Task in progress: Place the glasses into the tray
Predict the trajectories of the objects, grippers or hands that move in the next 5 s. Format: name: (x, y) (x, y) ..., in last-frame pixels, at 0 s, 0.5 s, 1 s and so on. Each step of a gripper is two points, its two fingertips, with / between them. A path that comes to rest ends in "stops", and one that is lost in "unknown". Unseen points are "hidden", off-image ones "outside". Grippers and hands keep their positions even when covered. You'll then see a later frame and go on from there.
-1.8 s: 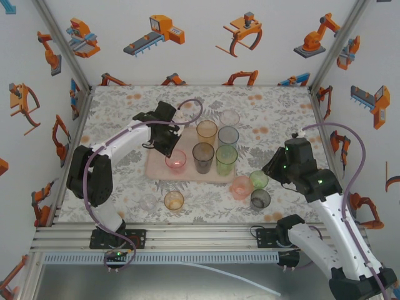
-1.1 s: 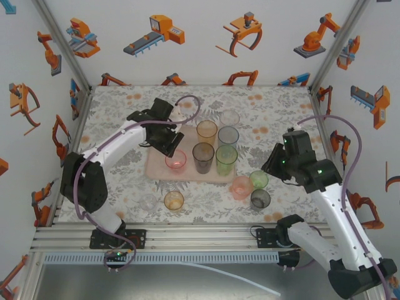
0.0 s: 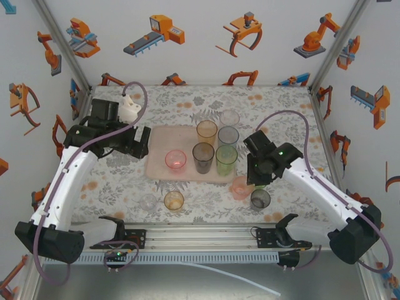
frosted salmon glass: (241, 188) (241, 188) (239, 187) (239, 186) (238, 186) (239, 184) (212, 159) (185, 134) (179, 132) (179, 136) (179, 139)
robot's left gripper: (129, 132)/(148, 141) (128, 136)/(147, 144) (128, 136)/(147, 144) (128, 137)/(148, 144) (128, 137)/(147, 145) (127, 137)/(147, 145) (125, 137)/(146, 144) (115, 135)/(137, 140) stops
robot's right gripper: (250, 172)/(258, 173) (251, 174)/(257, 174) (250, 174)/(253, 174) (250, 174)/(253, 174) (249, 176)/(249, 176) (252, 174)/(252, 174) (237, 154)/(237, 154) (194, 118)/(194, 118) (187, 119)/(187, 119) (186, 124)/(186, 124) (187, 127)/(187, 127)

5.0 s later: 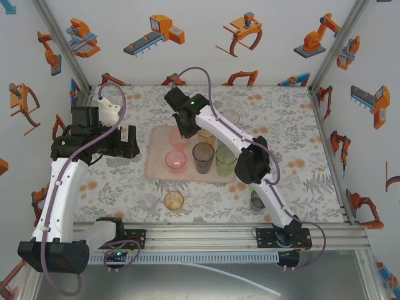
robot's right gripper: (187, 127)/(187, 127) (187, 128)/(187, 128) (187, 130)/(189, 129) (185, 128)/(190, 127) (186, 128)/(190, 128) (185, 128)/(190, 127) (194, 110)/(200, 108) (266, 154)/(274, 156) (270, 171)/(277, 174) (269, 169)/(275, 172) (269, 173)/(275, 175)

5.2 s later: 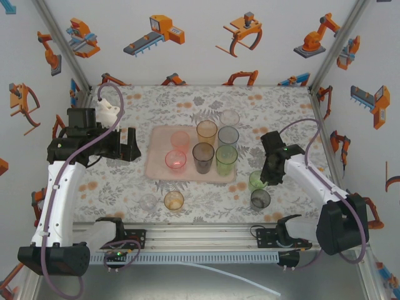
small green glass: (258, 181) (258, 180) (259, 175) (262, 171) (255, 161) (217, 130) (188, 112) (180, 110) (182, 113) (184, 116) (184, 119)
robot's right gripper: (269, 173)/(273, 175) (271, 174)/(271, 174) (273, 170)/(273, 170) (277, 164)/(277, 164) (272, 152)/(272, 152) (227, 115)/(227, 115) (195, 101)/(195, 101) (188, 98)/(188, 98) (191, 99)/(191, 99) (192, 104)/(192, 104) (194, 110)/(194, 110)

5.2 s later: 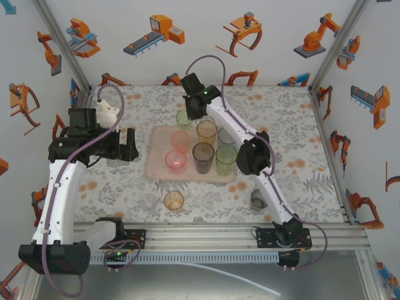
robot's right gripper: (193, 109)/(193, 109) (193, 114)/(193, 114) (193, 114)/(193, 114) (193, 115)/(193, 115) (192, 116)/(192, 116) (192, 116)/(192, 116) (191, 116)/(192, 116) stops

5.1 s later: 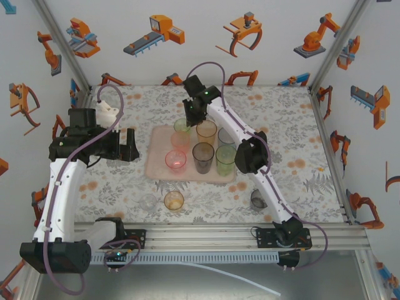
robot's left gripper: (115, 140)/(137, 143) (115, 140)/(137, 143) (115, 140)/(137, 143) (115, 140)/(137, 143) (115, 140)/(137, 143) (115, 140)/(137, 143) (115, 140)/(137, 143) (114, 140)/(136, 144) (119, 144)/(139, 150) (140, 141)/(156, 146) (155, 144)/(168, 142)
robot's right gripper: (188, 116)/(192, 116) (187, 116)/(193, 116) (187, 115)/(193, 115) (186, 115)/(192, 115) (188, 114)/(194, 114) (188, 114)/(194, 114) (188, 111)/(195, 111) (195, 92)/(202, 92) (250, 120)/(260, 120) (276, 168)/(284, 170) (272, 171)/(279, 174)

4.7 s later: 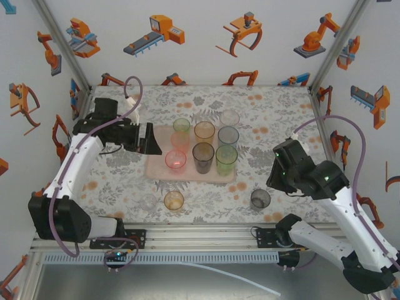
robot's left gripper: (146, 138)/(161, 141) (157, 145)/(170, 141) (163, 150)/(175, 144) (167, 150)/(179, 145) (168, 151)/(180, 145) (151, 133)/(167, 132) (136, 130)/(154, 135) (134, 134)/(152, 139) (133, 136)/(151, 141) (131, 139)/(150, 144) (131, 139)/(150, 144)
robot's right gripper: (273, 171)/(281, 173) (271, 172)/(278, 175) (271, 174)/(278, 177) (271, 174)/(278, 177) (269, 173)/(276, 176) (271, 179)/(279, 182) (271, 189)/(279, 191) (269, 190)/(276, 193) (268, 193)/(275, 195) (269, 192)/(272, 194) (270, 192)/(270, 192)

